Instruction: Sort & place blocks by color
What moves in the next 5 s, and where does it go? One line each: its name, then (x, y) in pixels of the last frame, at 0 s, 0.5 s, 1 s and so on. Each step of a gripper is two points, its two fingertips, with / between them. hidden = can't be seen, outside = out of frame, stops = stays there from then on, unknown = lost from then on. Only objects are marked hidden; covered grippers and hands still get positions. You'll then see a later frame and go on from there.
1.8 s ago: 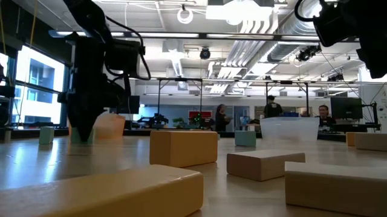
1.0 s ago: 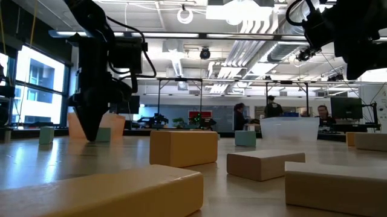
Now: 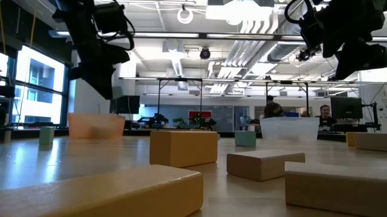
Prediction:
green block: (114, 93) (108, 97) (103, 106) (100, 132) stops
robot's left gripper: (110, 99)/(110, 99) (100, 102)/(100, 102) (98, 105)/(101, 105) (99, 106)/(106, 104) (120, 79)/(126, 74) (121, 42)/(126, 32) (115, 30)/(120, 19) (112, 26)/(117, 14) (113, 28)/(119, 16) stops
robot's right gripper: (326, 57)/(338, 77) (279, 56)/(291, 73) (237, 37)/(243, 52) (234, 12)/(235, 31) outside outside outside outside (222, 22)/(195, 38) (206, 74)/(178, 83) (207, 135)/(178, 135)

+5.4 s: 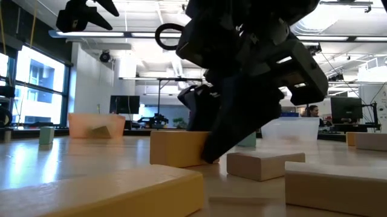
orange block: (184, 148) (184, 142) (186, 101) (221, 83) (257, 65) (276, 82) (291, 108) hidden hidden hidden hidden
robot's left gripper: (115, 30)/(120, 18) (115, 30)/(120, 19) (117, 31)/(121, 21) (119, 30)/(120, 22) (124, 32)/(126, 26) (125, 40)/(128, 36) (123, 45)/(127, 41) (123, 45)/(128, 41) (125, 44)/(128, 40) (125, 44)/(129, 36) (126, 37)/(131, 24)
robot's right gripper: (209, 155)/(191, 154) (199, 146)/(193, 149) (193, 102)/(195, 105) (217, 57)/(223, 59) (252, 62)/(258, 62) (279, 92)/(285, 90) (287, 113)/(293, 113) (288, 119)/(296, 118) (281, 113)/(292, 114) (260, 84)/(270, 86) (246, 67)/(257, 71)

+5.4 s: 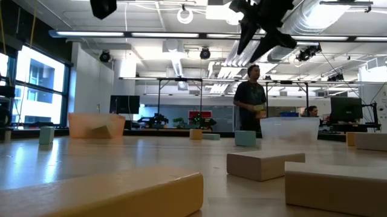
robot's left gripper: outside outside outside (139, 5)/outside (119, 44)/(133, 20) (128, 20)/outside outside (184, 16)/outside (175, 65)/(215, 30) (164, 127)/(217, 99) (145, 156)/(198, 137)
robot's right gripper: (239, 54)/(250, 61) (230, 35)/(241, 44) (233, 37)/(243, 47) (236, 40)/(247, 49) (238, 47)/(249, 54) (239, 55)/(250, 61) (242, 57)/(252, 63) (243, 58)/(254, 63) stops

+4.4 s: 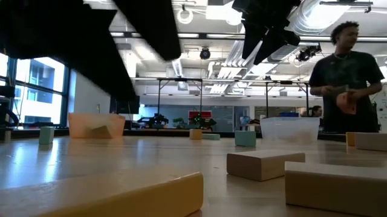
orange block: (103, 197) (103, 197) (103, 197) (105, 195) (107, 192) (119, 171) (152, 121) (186, 72) (218, 40) (223, 8) hidden
robot's left gripper: (169, 113)/(218, 83) (147, 151)/(199, 130) (157, 168)/(219, 149) outside outside outside (160, 147)/(167, 150) (187, 85)/(192, 82) (215, 56)/(218, 48) (221, 26)/(220, 11) outside
robot's right gripper: (245, 59)/(255, 64) (245, 59)/(255, 64) (245, 59)/(255, 64) (245, 59)/(255, 64) (246, 59)/(256, 64) (246, 59)/(256, 64) (244, 47)/(250, 57) outside/(251, 16) outside outside outside

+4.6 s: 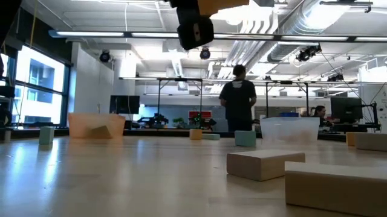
orange block: (223, 1) hidden hidden hidden hidden hidden (282, 34) (290, 63) (289, 89) (286, 111) (290, 119)
robot's left gripper: (223, 16)/outside outside outside outside outside outside (228, 51)/(230, 37) (206, 78)/(210, 71) (189, 60)/(193, 56) (174, 57)/(179, 54) (170, 59)/(174, 56)
robot's right gripper: outside outside outside outside outside outside (283, 35)/(284, 36) (289, 59)/(291, 59) (286, 89)/(288, 89) (285, 110)/(287, 111) (286, 118)/(291, 119)

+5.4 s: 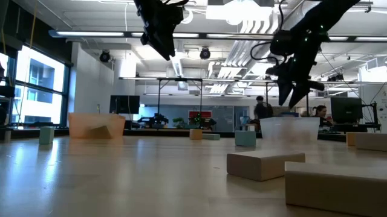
plain wooden block: (374, 142) (374, 142) (374, 142) (374, 142) (374, 142) (374, 141) (351, 104) (358, 50) hidden hidden hidden
robot's left gripper: (168, 59)/(173, 57) (169, 59)/(172, 57) (168, 59)/(171, 58) (169, 58)/(172, 57) (170, 58)/(173, 56) (170, 58)/(173, 56) (170, 58)/(173, 56) (171, 57)/(173, 55) (172, 57)/(175, 54) (175, 55)/(178, 53) (178, 53)/(181, 48)
robot's right gripper: (281, 105)/(289, 108) (283, 96)/(292, 99) (313, 91)/(324, 94) (347, 91)/(360, 91) (372, 126)/outside (384, 147)/outside (354, 111)/(363, 112) (357, 42)/(368, 49) outside outside outside

